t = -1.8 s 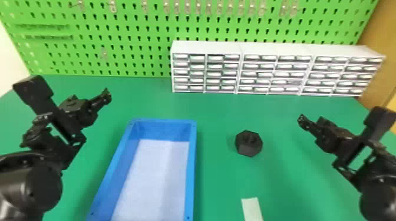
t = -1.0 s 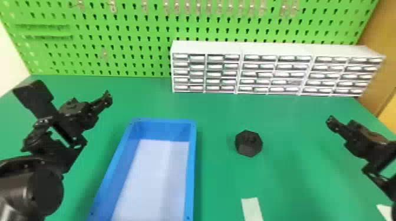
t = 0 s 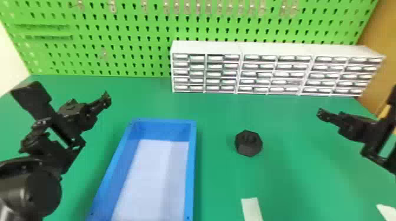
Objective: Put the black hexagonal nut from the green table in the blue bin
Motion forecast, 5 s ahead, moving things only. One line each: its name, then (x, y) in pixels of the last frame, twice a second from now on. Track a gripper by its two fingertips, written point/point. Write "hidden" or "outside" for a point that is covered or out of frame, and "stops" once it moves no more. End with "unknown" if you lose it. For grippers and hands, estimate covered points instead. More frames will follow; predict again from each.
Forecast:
robot's left gripper: (75, 101)/(106, 94) (76, 100)/(107, 94) (79, 100)/(110, 93) (80, 99)/(111, 93) (81, 99)/(112, 93) stops
robot's right gripper: (317, 110)/(336, 113) (303, 114)/(322, 116) (299, 115)/(319, 115) (281, 114)/(299, 114) (263, 117)/(280, 115) (255, 122)/(271, 120) (254, 126)/(270, 124) (252, 129)/(268, 127) (251, 133)/(267, 130) (251, 135)/(266, 133) (250, 137)/(266, 134)

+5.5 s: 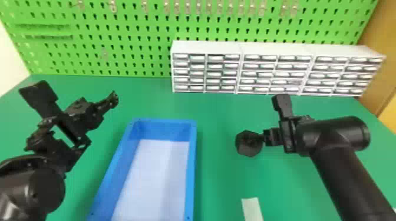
black hexagonal nut: (249, 143) (248, 145) (250, 149) (251, 149) (251, 148) (251, 147) (249, 140) (256, 107) (264, 75) (249, 51) (224, 46)
robot's right gripper: (250, 139)/(265, 136) (249, 140)/(264, 138) (248, 145)/(263, 142) (249, 146)/(262, 143) (251, 146)/(258, 144) (250, 145)/(257, 143) (253, 136)/(257, 135) (260, 114)/(265, 112) (270, 71)/(275, 68) (256, 42)/(262, 40) (230, 42)/(235, 42)

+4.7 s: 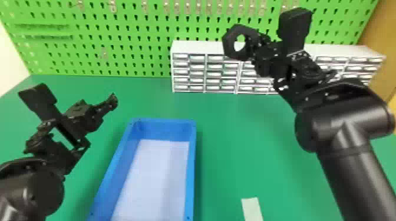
black hexagonal nut: (240, 43) (214, 48) (180, 72) (154, 95) (148, 102) (179, 147) (147, 149) (146, 151) stops
robot's right gripper: (247, 37)/(253, 35) (220, 45)/(225, 44) (181, 73)/(185, 74) (155, 95)/(159, 95) (152, 99)/(157, 98) (148, 102)/(163, 101) (148, 102)/(164, 101) (166, 95)/(182, 93) (225, 84)/(241, 84) (296, 100)/(316, 103) (343, 122)/(364, 127)

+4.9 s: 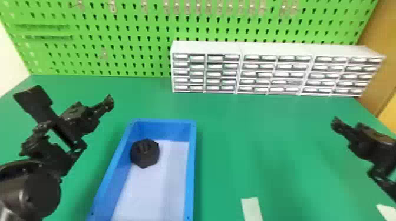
robot's left gripper: (80, 104)/(110, 98) (79, 109)/(108, 102) (78, 112)/(108, 105) (79, 111)/(108, 105) (78, 111)/(107, 104) (79, 111)/(108, 104) (81, 112)/(110, 105) stops
robot's right gripper: (334, 118)/(355, 123) (364, 128)/(390, 133) (361, 129)/(382, 136) (337, 128)/(352, 134) (337, 128)/(352, 134) (334, 128)/(349, 134) (331, 134)/(346, 140) (330, 134)/(345, 140) (327, 131)/(343, 137) (326, 130)/(341, 135) (325, 129)/(340, 135)

